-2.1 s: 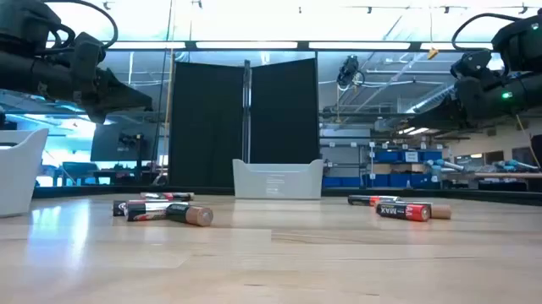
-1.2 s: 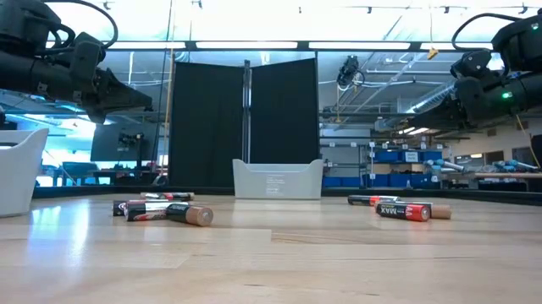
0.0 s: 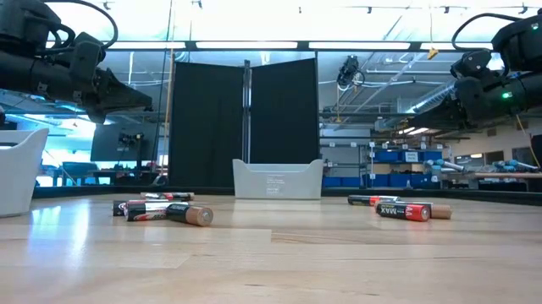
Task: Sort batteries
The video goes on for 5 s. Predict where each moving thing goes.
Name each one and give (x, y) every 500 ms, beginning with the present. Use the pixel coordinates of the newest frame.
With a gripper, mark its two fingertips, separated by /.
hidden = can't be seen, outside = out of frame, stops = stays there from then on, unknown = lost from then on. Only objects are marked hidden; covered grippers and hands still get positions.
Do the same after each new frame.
silver and black battery: (385, 201) (385, 201) (385, 201) (385, 201) (385, 201) (385, 201) (385, 201) (385, 201) (386, 201) (398, 181) (416, 146)
robot's right gripper: (409, 125)/(409, 126) (413, 124)/(414, 123) (412, 122)/(413, 121) (406, 90)/(407, 92) (404, 71)/(404, 72) (390, 119)/(390, 119) (403, 179)/(408, 182) (393, 195)/(403, 199) (385, 207)/(394, 208) (391, 207)/(397, 207) (404, 205)/(407, 205)

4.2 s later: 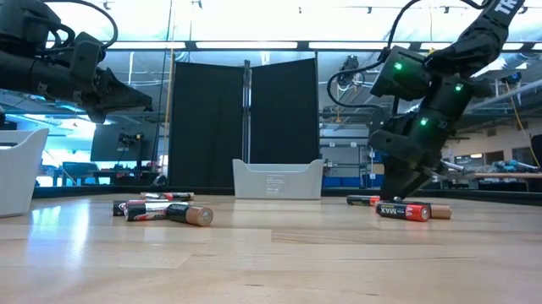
silver and black battery: (387, 201) (405, 167) (423, 133) (441, 99) hidden hidden hidden hidden hidden hidden hidden
robot's left gripper: (151, 101)/(151, 101) (151, 101)/(151, 101) (151, 101)/(151, 101) (151, 101)/(151, 101) (151, 101)/(151, 101) (151, 101)/(151, 101) (151, 101)/(151, 101) (151, 101)/(151, 101) (153, 85)/(153, 85) (156, 85)/(155, 85) (173, 124)/(173, 124)
robot's right gripper: (384, 207)/(392, 208) (395, 208)/(399, 208) (413, 180)/(415, 180) (451, 96)/(451, 99) outside outside outside outside (487, 85)/(479, 89) (335, 139)/(335, 140) (323, 154)/(323, 154)

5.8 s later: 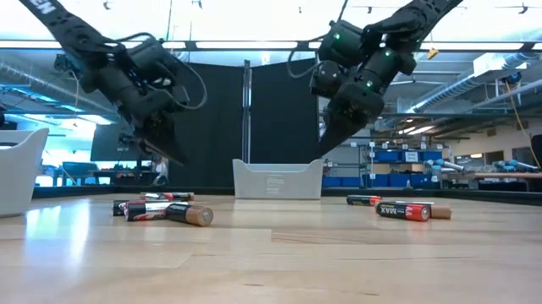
black and copper battery: (180, 196) (180, 196) (181, 196) (184, 196) (184, 195) (187, 175) (236, 126) (264, 134) (270, 171) hidden hidden
robot's left gripper: (186, 164)/(186, 164) (193, 157)/(194, 155) (176, 192)/(175, 192) (188, 206)/(188, 206) (186, 204)/(187, 204) (195, 173)/(196, 173) (245, 115)/(246, 115) (274, 140)/(275, 139) (271, 178)/(272, 178) stops
robot's right gripper: (319, 156)/(318, 156) (308, 146)/(308, 147) (295, 133)/(295, 134) (296, 133)/(295, 134) (296, 133)/(296, 134) (304, 112)/(304, 113) (325, 97)/(324, 98) (349, 128)/(349, 129) stops

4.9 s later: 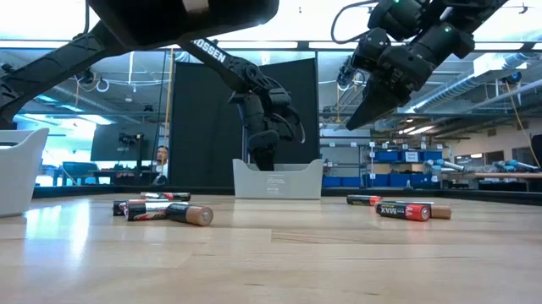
robot's left gripper: (271, 181)/(271, 181) (270, 182)/(271, 182) (268, 189)/(269, 189) (273, 177)/(274, 177) (277, 139)/(277, 136) (274, 112)/(274, 109) (269, 90)/(269, 86) (270, 82)/(270, 78) stops
robot's right gripper: (349, 127)/(349, 128) (349, 127)/(349, 128) (349, 128)/(349, 128) (349, 128)/(349, 128) (360, 134)/(359, 135) (362, 131)/(361, 132) (376, 112)/(376, 122) (405, 98)/(406, 116) (409, 155)/(420, 163) (410, 187)/(424, 190) (417, 213)/(428, 213)

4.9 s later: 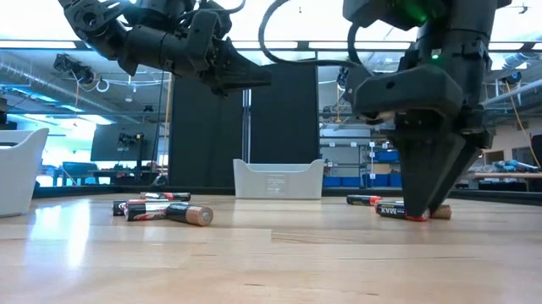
red and black MAX battery: (403, 211) (397, 209) (384, 198) (339, 148) (295, 99) (260, 56) (262, 43) (263, 40) (265, 40) (259, 17) hidden
robot's left gripper: (271, 80)/(271, 76) (271, 80)/(271, 76) (273, 71)/(273, 65) (243, 47)/(241, 40) (241, 39)/(238, 32) (246, 38)/(241, 24) (258, 42)/(251, 20) (268, 34)/(260, 11) (277, 27)/(275, 17) (271, 6)/outside (229, 13)/(226, 7)
robot's right gripper: (417, 213)/(428, 213) (422, 220)/(427, 220) (404, 198)/(406, 200) (292, 171)/(293, 174) (242, 122)/(242, 126) (266, 58)/(266, 63) (265, 49)/(265, 54) (265, 49)/(265, 54) (265, 51)/(265, 55) (267, 60)/(267, 69) (271, 78)/(271, 87)

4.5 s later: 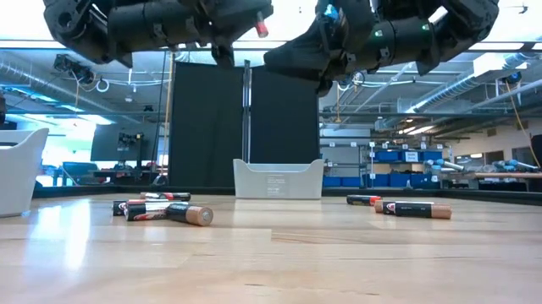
robot's left gripper: (271, 6)/outside (229, 13)/(226, 7) (103, 55)/(96, 48) outside outside outside outside outside outside outside (88, 104)/(87, 104)
robot's right gripper: (267, 60)/(267, 69) (271, 78)/(271, 87) (277, 99)/(278, 107) (279, 104)/(280, 112) (280, 105)/(280, 113) (280, 106)/(280, 114) (280, 107)/(281, 115) (281, 108)/(281, 115) (280, 107)/(281, 115) (303, 77)/(301, 87) (327, 67)/(322, 80)

